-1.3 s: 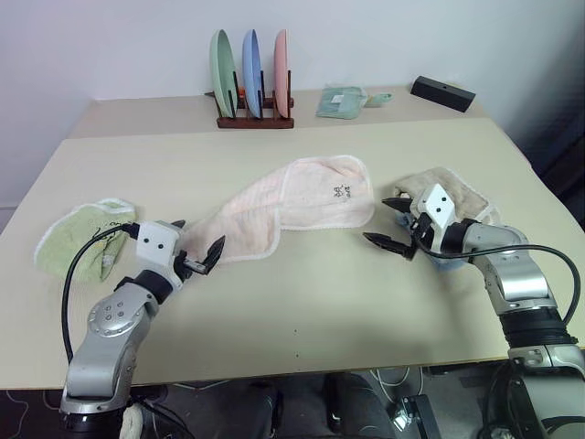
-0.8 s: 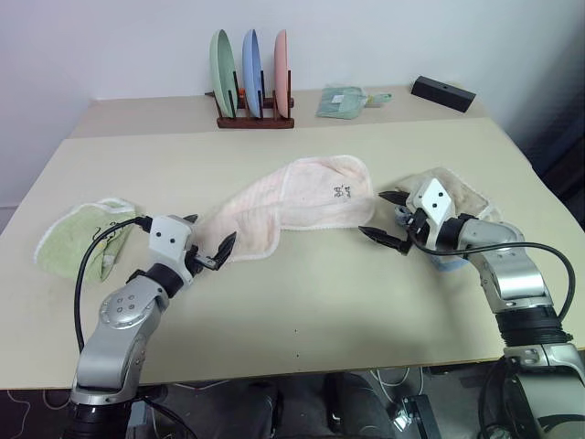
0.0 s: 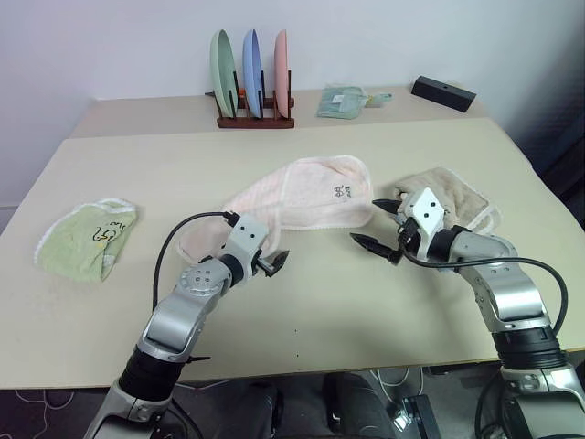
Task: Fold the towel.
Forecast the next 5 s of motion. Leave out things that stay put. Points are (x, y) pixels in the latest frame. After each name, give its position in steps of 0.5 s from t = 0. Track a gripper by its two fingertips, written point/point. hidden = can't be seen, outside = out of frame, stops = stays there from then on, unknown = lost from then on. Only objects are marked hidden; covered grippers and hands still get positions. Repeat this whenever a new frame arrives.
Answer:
pink towel: (282, 207) (272, 212) (263, 218) (250, 227) (243, 178) (235, 128) (252, 91) (255, 151) (257, 212) (260, 248) (265, 246)
left gripper: (260, 234)/(289, 251) (237, 243)/(258, 255) (215, 252)/(228, 260) (199, 276)/(207, 280) (166, 207)/(175, 210) (133, 138)/(143, 139) (122, 110)/(130, 112) (156, 168)/(169, 177) (189, 226)/(208, 243) (201, 265)/(223, 284) (183, 253)/(197, 263)
right gripper: (372, 201)/(350, 233) (367, 196)/(345, 227) (363, 190)/(340, 221) (361, 177)/(336, 204) (363, 131)/(344, 152) (364, 85)/(351, 101) (368, 46)/(360, 59) (359, 105)/(352, 117) (349, 165)/(344, 175) (343, 202)/(341, 211) (346, 203)/(343, 212)

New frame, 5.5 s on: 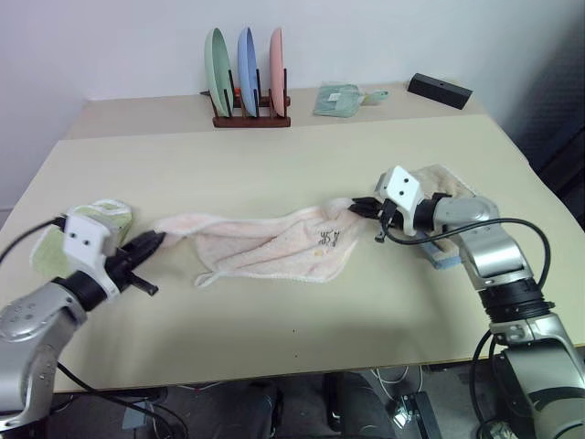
pink towel: (270, 242) (243, 121) (254, 170) (270, 244) (270, 255) (269, 253) (270, 248) stops
left gripper: (157, 230)/(166, 233) (104, 94)/(112, 95) (122, 173)/(129, 174) (148, 268)/(155, 270) (138, 284)/(144, 286) (134, 270)/(140, 271) (144, 248)/(150, 249) (144, 234)/(151, 233) (130, 253)/(152, 251) (139, 264)/(169, 264) (151, 256)/(169, 256)
right gripper: (352, 199)/(348, 208) (379, 77)/(374, 88) (388, 149)/(383, 160) (391, 245)/(388, 256) (399, 259)/(395, 269) (401, 243)/(397, 254) (392, 224)/(388, 232) (385, 207)/(375, 230) (390, 215)/(380, 253) (381, 231)/(375, 271) (377, 243)/(376, 265)

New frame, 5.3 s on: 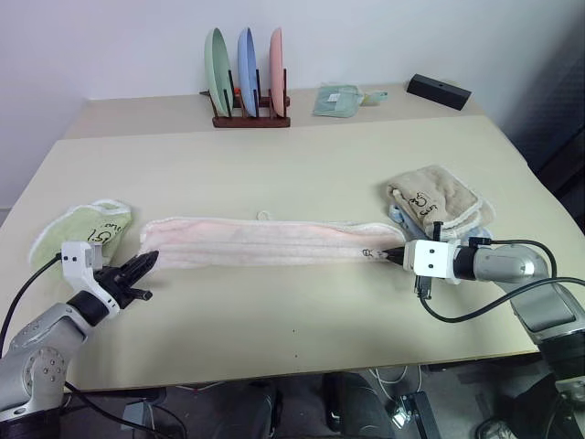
pink towel: (270, 243) (273, 248) (273, 248) (273, 248) (286, 245) (286, 245) (250, 250) stops
left gripper: (153, 252)/(159, 252) (128, 262)/(153, 262) (185, 230)/(210, 246) (271, 241)/(290, 267) (259, 246)/(279, 269) (244, 246)/(266, 267) (231, 239)/(253, 258) (224, 242)/(247, 260) (208, 242)/(233, 257) (196, 256)/(224, 266) (173, 265)/(201, 263)
right gripper: (382, 251)/(385, 257) (393, 231)/(383, 267) (389, 260)/(373, 270) (380, 252)/(384, 261) (390, 232)/(394, 241) (379, 225)/(381, 233) (288, 240)/(280, 247) (281, 235)/(274, 250) (308, 211)/(300, 223) (286, 237)/(281, 245) (291, 206)/(280, 237)

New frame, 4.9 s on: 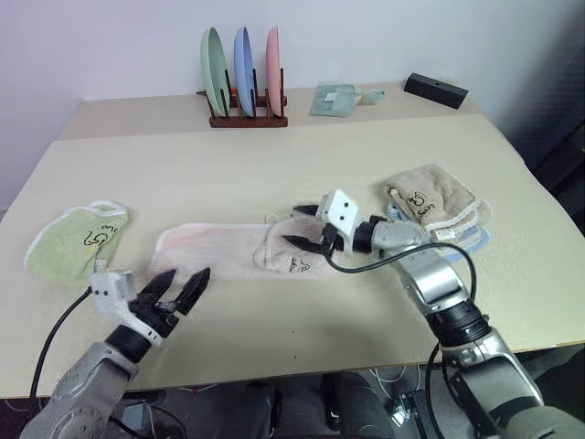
pink towel: (249, 250) (249, 250) (236, 244) (251, 239) (266, 248) (266, 248) (266, 248) (265, 249) (264, 249) (267, 247) (272, 245)
left gripper: (175, 269)/(209, 268) (164, 248)/(167, 243) (152, 240)/(157, 237) (210, 198)/(216, 195) (290, 248)/(295, 249) (250, 226)/(275, 243) (229, 198)/(233, 201) (239, 237)/(248, 239) (197, 233)/(224, 238) (223, 252)/(247, 254) (248, 252)/(255, 253)
right gripper: (292, 208)/(282, 236) (284, 198)/(273, 241) (286, 202)/(273, 245) (309, 200)/(295, 241) (322, 198)/(308, 237) (330, 196)/(315, 233) (305, 188)/(302, 193) (284, 240)/(278, 250) (298, 206)/(281, 242) (296, 206)/(280, 247) (295, 211)/(280, 253)

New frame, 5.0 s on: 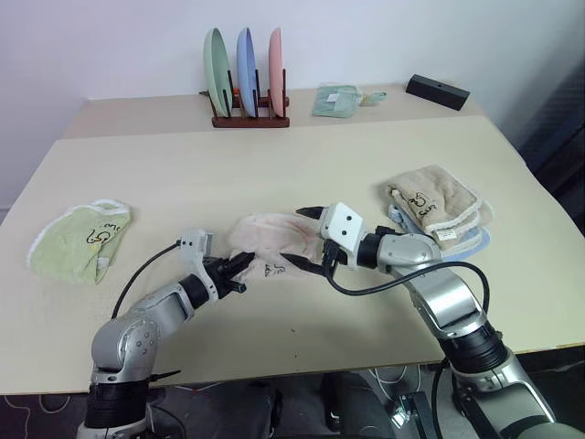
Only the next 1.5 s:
pink towel: (272, 245) (75, 166) (54, 240) (57, 238)
left gripper: (248, 252)/(255, 253) (62, 172)/(69, 169) (61, 253)/(67, 252) (0, 228)/(6, 233)
right gripper: (295, 211)/(280, 253) (301, 197)/(284, 240) (299, 198)/(283, 241) (302, 200)/(288, 243)

